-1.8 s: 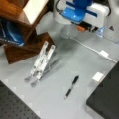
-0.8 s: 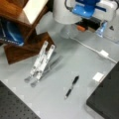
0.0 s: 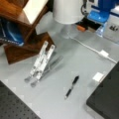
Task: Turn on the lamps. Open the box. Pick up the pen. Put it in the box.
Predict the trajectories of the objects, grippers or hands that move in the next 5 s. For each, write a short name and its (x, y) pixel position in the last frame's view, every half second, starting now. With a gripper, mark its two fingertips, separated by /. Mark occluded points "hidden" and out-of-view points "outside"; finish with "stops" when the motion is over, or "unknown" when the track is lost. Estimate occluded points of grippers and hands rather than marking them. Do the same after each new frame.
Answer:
gripper: (99, 24)/(114, 29) (102, 27)/(117, 34) (103, 27)/(117, 34) (102, 27)/(117, 33) (107, 30)/(113, 32) (109, 32)/(109, 32) (108, 35)/(108, 35) (106, 39)/(106, 39) (104, 42)/(104, 42) (103, 45)/(103, 45) (103, 48)/(103, 48)

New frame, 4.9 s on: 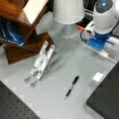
gripper: (103, 47)/(103, 47) (102, 49)/(102, 49) (101, 52)/(101, 52) (100, 53)/(100, 53) (102, 49)/(102, 49) (103, 43)/(103, 43) (105, 39)/(105, 39) (103, 36)/(108, 37) (99, 33)/(112, 38) (98, 33)/(113, 37) (94, 37)/(110, 42)

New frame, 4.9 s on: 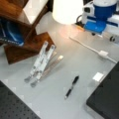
gripper: (95, 35)/(111, 40) (89, 45)/(105, 50) (86, 51)/(102, 57) (84, 62)/(98, 69) (86, 66)/(99, 70) (86, 69)/(99, 72) (88, 72)/(101, 74) (91, 74)/(104, 75) (96, 75)/(109, 75) (98, 76)/(111, 74) (98, 76)/(110, 74)

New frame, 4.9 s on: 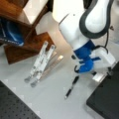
gripper: (98, 76)/(111, 74) (98, 76)/(109, 75) (102, 77)/(105, 76) (102, 76)/(104, 76) (99, 74)/(101, 74) (100, 72)/(101, 72) (111, 75)/(111, 75) (108, 73)/(108, 73) (104, 68)/(104, 68) (96, 66)/(102, 66) (89, 66)/(102, 65)

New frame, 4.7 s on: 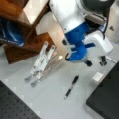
gripper: (93, 66)/(103, 65) (86, 67)/(99, 66) (82, 71)/(94, 70) (85, 72)/(98, 71) (90, 74)/(102, 72) (93, 76)/(105, 74) (95, 77)/(108, 75) (96, 78)/(109, 75) (98, 78)/(107, 76) (102, 78)/(104, 77) (102, 77)/(103, 77)

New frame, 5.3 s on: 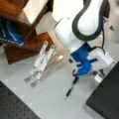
gripper: (102, 77)/(103, 77) (102, 76)/(103, 76) (103, 76)/(104, 76) (105, 76)/(106, 76) (111, 74)/(112, 74) outside outside outside outside outside outside

